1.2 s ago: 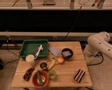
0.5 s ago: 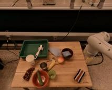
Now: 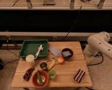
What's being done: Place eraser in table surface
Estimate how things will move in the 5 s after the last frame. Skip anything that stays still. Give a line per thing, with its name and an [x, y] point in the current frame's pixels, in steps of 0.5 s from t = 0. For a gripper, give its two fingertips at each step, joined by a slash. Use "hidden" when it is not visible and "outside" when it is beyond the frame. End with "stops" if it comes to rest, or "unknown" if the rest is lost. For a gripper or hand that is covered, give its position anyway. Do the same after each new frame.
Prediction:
striped eraser: [80, 76] [80, 76] [80, 76] [80, 76] [80, 76] [80, 76] [80, 76] [80, 76] [79, 77] [78, 76] [77, 71]
robot's right gripper: [85, 64]/[83, 54] [85, 64]/[83, 54] [85, 64]/[83, 54] [85, 65]/[82, 54] [88, 73]/[82, 62] [87, 76]/[79, 67] [85, 77]/[77, 69] [85, 78]/[77, 71] [84, 78]/[78, 73] [81, 76]/[79, 74] [80, 71]/[78, 69]

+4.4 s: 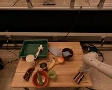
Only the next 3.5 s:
striped eraser: [79, 77] [77, 72] [75, 67] [74, 66] [73, 67] [73, 68] [74, 68] [75, 69]
robot's right gripper: [82, 77]/[79, 75] [81, 72]/[78, 70] [78, 65]/[76, 64] [77, 65]/[75, 63] [76, 67]/[74, 65] [77, 70]/[73, 66] [80, 72]/[72, 63] [80, 70]/[73, 60]

